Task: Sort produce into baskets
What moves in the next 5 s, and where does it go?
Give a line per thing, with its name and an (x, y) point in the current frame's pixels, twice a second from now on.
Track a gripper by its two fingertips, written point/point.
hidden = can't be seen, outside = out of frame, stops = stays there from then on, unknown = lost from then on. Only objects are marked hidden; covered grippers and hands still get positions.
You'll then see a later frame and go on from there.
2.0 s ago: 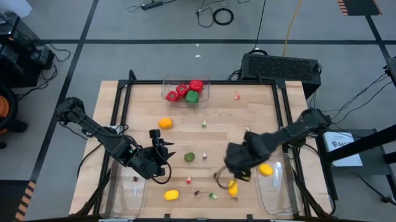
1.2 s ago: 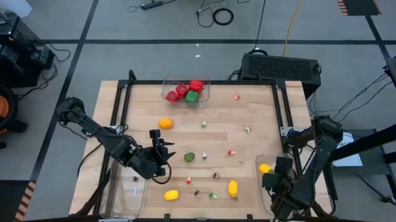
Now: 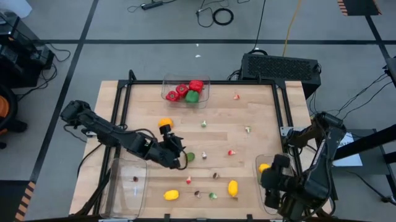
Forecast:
green lime: (189, 157) hidden hidden hidden hidden hidden (192, 173) (191, 180) stops
robot's left gripper: (184, 139)/(186, 147) (187, 150)/(189, 161) (187, 150)/(190, 163) (188, 151)/(190, 162) (188, 152)/(189, 159) (191, 155)/(192, 162) (194, 171)/(192, 180) (194, 178)/(191, 187) (195, 178)/(192, 187) (195, 178)/(192, 187) (196, 174)/(193, 187)
robot's right gripper: (260, 183)/(263, 170) (235, 175)/(237, 162) (220, 171)/(221, 158) (219, 171)/(220, 159) (221, 176)/(223, 164) (222, 176)/(223, 164) (207, 180)/(204, 170) (197, 189)/(193, 179) (192, 187)/(188, 178) (191, 184)/(188, 178) (191, 184)/(188, 179)

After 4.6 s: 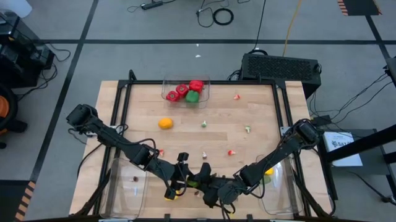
green lime: (193, 183) (194, 183) (203, 180) (233, 173) hidden hidden hidden hidden hidden hidden hidden
robot's left gripper: (195, 178)/(192, 187) (196, 173)/(193, 189) (189, 162)/(187, 181) (187, 168)/(189, 186) (187, 171)/(191, 188) (185, 171)/(191, 187) (185, 172)/(191, 187) (185, 171)/(191, 185) (185, 172)/(190, 183) (185, 174)/(187, 182) (185, 176)/(187, 181)
robot's right gripper: (190, 184)/(188, 179) (191, 185)/(189, 179) (198, 182)/(198, 177) (229, 175)/(231, 166) (264, 182)/(266, 174) (276, 182)/(278, 174) (275, 184)/(276, 176) stops

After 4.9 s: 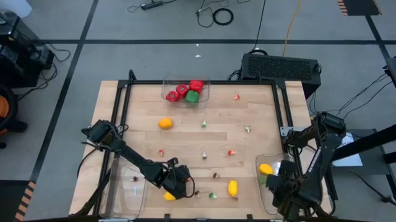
red-capped mushroom: hidden hidden hidden hidden hidden (147, 183) (134, 180) (136, 180) (144, 184) stops
robot's left gripper: (185, 176)/(187, 181) (187, 177)/(188, 183) (188, 178)/(188, 183) (188, 176)/(189, 181) (185, 177)/(185, 180) (147, 182)/(146, 186) (132, 179)/(132, 183) (129, 174)/(130, 181) (139, 163)/(141, 170) (158, 136)/(162, 143) (160, 125)/(164, 131)
robot's right gripper: (276, 186)/(279, 175) (263, 181)/(265, 169) (259, 180)/(262, 167) (259, 181)/(262, 167) (259, 181)/(261, 168) (255, 181)/(258, 167) (253, 180)/(256, 166) (246, 177)/(250, 164) (230, 166)/(233, 153) (208, 157)/(208, 146) (202, 160)/(203, 149)

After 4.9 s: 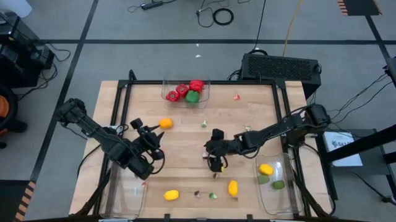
grey-capped mushroom: (204, 155) hidden hidden hidden hidden (204, 164) (204, 162) hidden (205, 158) (205, 158) hidden
robot's left gripper: (160, 126)/(164, 132) (159, 125)/(162, 132) (161, 127)/(164, 133) (163, 127)/(165, 133) (163, 127)/(165, 133) (179, 146)/(180, 154) (178, 144)/(178, 151) stops
robot's right gripper: (203, 158)/(204, 147) (204, 161)/(205, 151) (206, 161)/(206, 151) (204, 160)/(204, 151) (205, 158)/(204, 152) (202, 162)/(200, 156) (205, 173)/(204, 164) (202, 170)/(202, 162) (211, 157)/(211, 150) (209, 162)/(210, 154) (206, 162)/(207, 151)

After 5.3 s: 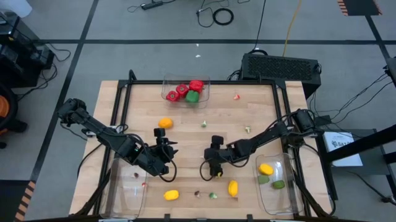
robot's left gripper: (177, 143)/(178, 150) (177, 143)/(178, 150) (177, 143)/(178, 150) (177, 143)/(178, 150) (177, 142)/(178, 149) (182, 145)/(183, 152) (195, 148)/(195, 159) (203, 145)/(203, 155) (205, 145)/(205, 155) (205, 148)/(205, 155) (205, 149)/(206, 154)
robot's right gripper: (206, 161)/(206, 152) (205, 162)/(205, 154) (205, 161)/(205, 155) (205, 161)/(206, 156) (206, 160)/(206, 156) (204, 158)/(204, 153) (206, 153)/(205, 148) stops

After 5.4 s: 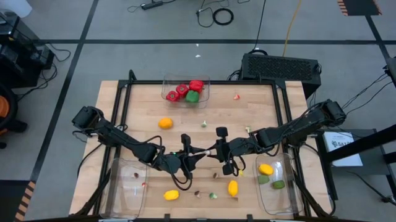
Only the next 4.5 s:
grey-capped mushroom: (207, 152) (207, 152) (202, 154) (194, 156) hidden hidden hidden (117, 200) stops
robot's left gripper: (205, 150)/(206, 154) (205, 150)/(205, 154) (205, 150)/(205, 154) (192, 154)/(193, 158) (155, 173)/(155, 178) (133, 182)/(133, 186) (155, 148)/(157, 152) (168, 144)/(169, 148) stops
robot's right gripper: (207, 155)/(206, 151) (207, 155)/(206, 150) (209, 158)/(208, 146) (212, 155)/(212, 142) (214, 155)/(213, 143) (213, 155)/(213, 143) (206, 150)/(208, 137) (193, 182)/(192, 168) (179, 203)/(177, 188) (173, 202)/(172, 188)

